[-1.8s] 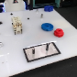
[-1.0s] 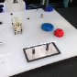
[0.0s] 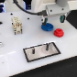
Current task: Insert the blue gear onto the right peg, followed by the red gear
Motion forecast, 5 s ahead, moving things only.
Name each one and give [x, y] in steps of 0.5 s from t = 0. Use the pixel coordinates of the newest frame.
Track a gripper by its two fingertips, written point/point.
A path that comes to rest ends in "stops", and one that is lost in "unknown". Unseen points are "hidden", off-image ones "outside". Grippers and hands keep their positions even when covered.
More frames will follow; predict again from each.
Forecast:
blue gear: [47, 27] [47, 27] [52, 26] [53, 25] [55, 23] [56, 23] [55, 26] [53, 33] [52, 42] [51, 43] [51, 42]
robot gripper: [45, 25]/[62, 22] [43, 31]/[59, 28] [47, 30]/[58, 28] [48, 29]/[59, 26] [49, 27]/[61, 25] [51, 27]/[64, 25] [49, 31]/[63, 28] [46, 38]/[62, 35] [45, 47]/[60, 44] [44, 49]/[60, 46] [44, 48]/[59, 45]

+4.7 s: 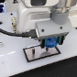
blue gear: [51, 42] [51, 43] [50, 43] [49, 44] [49, 44] [50, 43] [50, 44] [51, 43] [50, 43] [50, 43] [52, 40]
robot gripper: [44, 48]/[60, 45] [43, 48]/[59, 45] [42, 49]/[58, 46] [42, 49]/[58, 46] [42, 49]/[58, 46] [42, 49]/[58, 46] [42, 49]/[58, 46] [43, 49]/[59, 45] [42, 49]/[58, 46] [42, 49]/[58, 46] [44, 46]/[61, 43]

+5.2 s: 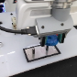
blue gear: [52, 40] [52, 42] [51, 44] [51, 45] [50, 44] [50, 44] [50, 44] [50, 44] [51, 43] [51, 43] [50, 44]
robot gripper: [44, 46]/[61, 43] [44, 48]/[60, 45] [44, 49]/[60, 46] [43, 50]/[59, 47] [43, 50]/[59, 46] [43, 49]/[58, 46] [42, 49]/[58, 46] [43, 49]/[58, 46] [43, 49]/[59, 46] [43, 49]/[59, 46] [43, 49]/[58, 46]

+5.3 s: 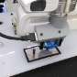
blue gear: [50, 44] [51, 44] [51, 44] [50, 46] [50, 48] [49, 50] [48, 49] stops
robot gripper: [43, 49]/[58, 46] [43, 49]/[59, 46] [43, 50]/[59, 47] [43, 52]/[58, 48] [42, 54]/[58, 50] [42, 56]/[57, 52] [42, 52]/[65, 47] [47, 43]/[69, 38] [53, 35]/[73, 30] [54, 33]/[73, 29] [53, 36]/[71, 32]

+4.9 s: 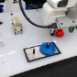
red gear: [59, 33] [59, 33] [59, 33] [62, 32] [61, 31] [60, 29] [59, 29] [56, 34] [54, 40] [52, 42] [52, 42]
robot gripper: [53, 35]/[71, 32] [53, 37]/[70, 34] [54, 37]/[69, 34] [57, 36]/[68, 33] [57, 35]/[67, 32] [55, 34]/[66, 31] [53, 34]/[65, 32] [50, 39]/[63, 37] [48, 44]/[60, 42] [46, 47]/[58, 44] [46, 47]/[58, 44]

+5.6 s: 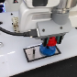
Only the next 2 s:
red gear: [52, 41] [49, 45] [49, 47] [48, 48] [48, 48]
robot gripper: [46, 46]/[58, 44] [44, 50]/[56, 47] [43, 52]/[56, 49] [42, 52]/[56, 50] [40, 53]/[58, 49]

